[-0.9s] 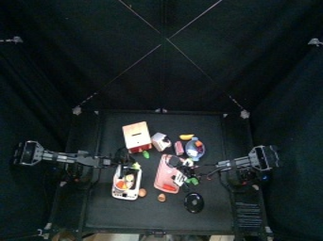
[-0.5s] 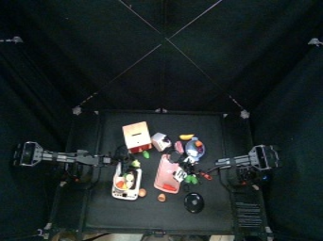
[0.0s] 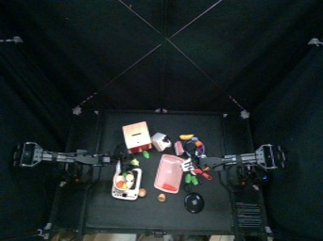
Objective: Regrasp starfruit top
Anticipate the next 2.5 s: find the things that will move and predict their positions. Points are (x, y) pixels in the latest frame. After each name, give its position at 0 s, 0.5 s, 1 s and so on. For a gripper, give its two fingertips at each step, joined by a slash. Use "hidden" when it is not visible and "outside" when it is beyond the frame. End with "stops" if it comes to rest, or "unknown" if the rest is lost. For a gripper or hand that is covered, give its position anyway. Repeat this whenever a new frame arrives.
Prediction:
right gripper: (191, 176)/(201, 172) (189, 178)/(200, 175) (187, 181)/(199, 179) (187, 181)/(199, 180) (187, 182)/(197, 181) (187, 183)/(194, 183)

